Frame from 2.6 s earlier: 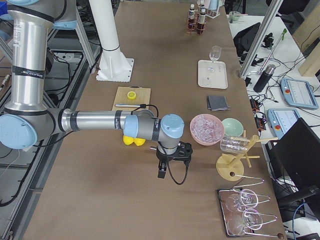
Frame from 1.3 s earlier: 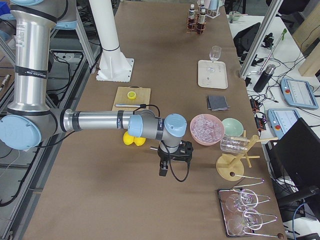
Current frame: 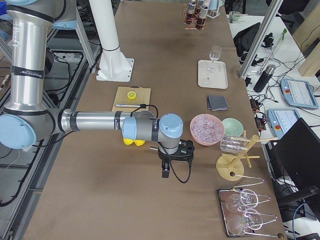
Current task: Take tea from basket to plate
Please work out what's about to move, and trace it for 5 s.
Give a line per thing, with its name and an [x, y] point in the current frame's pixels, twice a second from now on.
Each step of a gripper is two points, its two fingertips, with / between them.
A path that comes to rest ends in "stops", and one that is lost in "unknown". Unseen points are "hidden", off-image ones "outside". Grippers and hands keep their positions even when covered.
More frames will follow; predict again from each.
copper wire basket: [194, 16] [189, 27] [184, 39] [175, 53] [172, 58] [170, 61] stops
tea bottle with white cap: [202, 17] [196, 29] [190, 42] [182, 56] [179, 62] [177, 65] [175, 65] stops
tea bottle with white cap: [190, 12] [185, 23] [179, 35] [170, 49] [167, 55] [165, 58] [164, 58] stops
tea bottle with white cap: [200, 8] [195, 19] [189, 30] [181, 44] [178, 49] [177, 52] stops
robot's left gripper: outside outside [191, 14]/[188, 14] [180, 29]/[177, 29] [174, 37]/[171, 37] stops
robot's right gripper: [166, 157]/[165, 174] [166, 155]/[166, 172] [180, 137]/[183, 154] [187, 110]/[193, 125] [193, 83]/[200, 96] [192, 63]/[200, 75] [183, 57]/[191, 66] [178, 51]/[185, 58] [174, 51]/[181, 58] [176, 51]/[183, 58] [178, 54]/[182, 58]

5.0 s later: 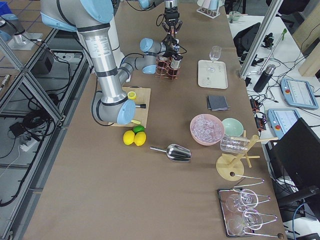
tea bottle with white cap: [174, 66] [174, 63] [181, 58] [189, 54] [199, 53] [208, 58] [217, 63] [219, 67] [216, 71] stops
robot's right gripper: [178, 53]/[183, 58] [179, 51]/[181, 54] [185, 46]/[188, 48] [193, 38]/[197, 41] [207, 38]/[211, 41] [225, 53]/[229, 56] [229, 55]/[232, 58] [222, 55]/[225, 58] [220, 58]/[222, 61] [218, 59]/[221, 62] [215, 52]/[222, 60]

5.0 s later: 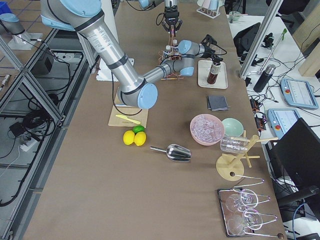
copper wire basket: [171, 63] [176, 55] [185, 44] [196, 31] [204, 20] [203, 19] [202, 18] stops
tea bottle with white cap: [166, 59] hidden hidden hidden [199, 18] [198, 16] stops
tea bottle with white cap: [174, 53] [180, 46] [190, 36] [201, 23] [209, 14] [208, 13] [207, 12] stops
robot's left gripper: [174, 38]/[171, 39] [179, 31]/[176, 32] [189, 17]/[186, 17] [202, 2]/[199, 3] outside outside outside outside outside outside outside
robot's right gripper: [215, 53]/[222, 60] [206, 49]/[212, 57] [197, 69]/[201, 80] [176, 124]/[178, 138] [163, 152]/[164, 169] [166, 147]/[165, 164] [164, 149]/[161, 166] [164, 152]/[162, 169] [165, 152]/[162, 170] stops

